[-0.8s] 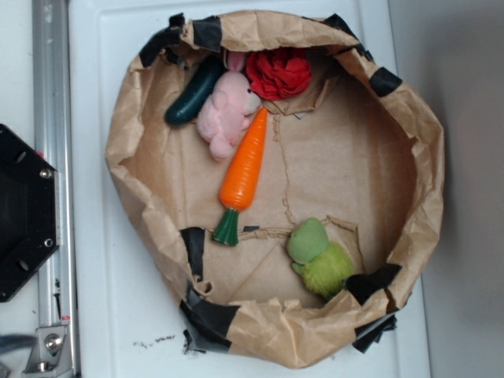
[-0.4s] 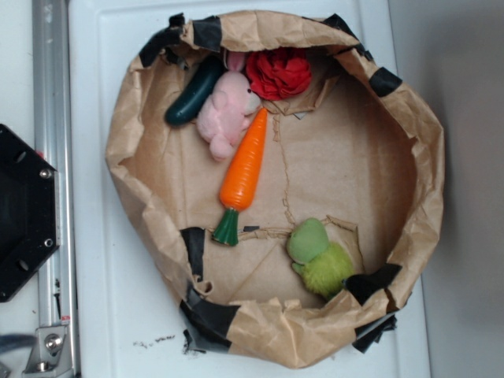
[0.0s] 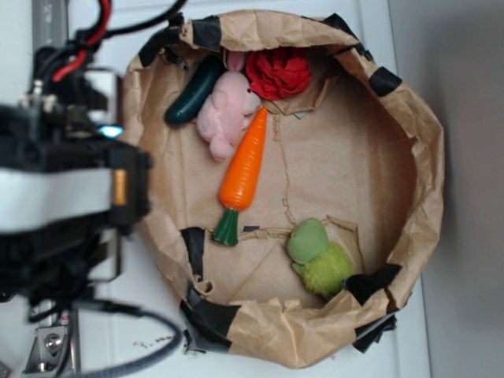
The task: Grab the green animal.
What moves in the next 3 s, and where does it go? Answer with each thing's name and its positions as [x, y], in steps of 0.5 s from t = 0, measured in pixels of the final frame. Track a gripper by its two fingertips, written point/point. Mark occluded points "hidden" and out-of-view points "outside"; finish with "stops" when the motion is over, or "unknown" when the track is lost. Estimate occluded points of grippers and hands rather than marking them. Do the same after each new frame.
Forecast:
robot's right gripper: [122, 131]/[110, 243] [257, 113]/[241, 194] [307, 152]/[279, 226] [333, 258]/[285, 320] [356, 260]/[319, 309] [329, 238]/[304, 281] [287, 107]/[280, 172]

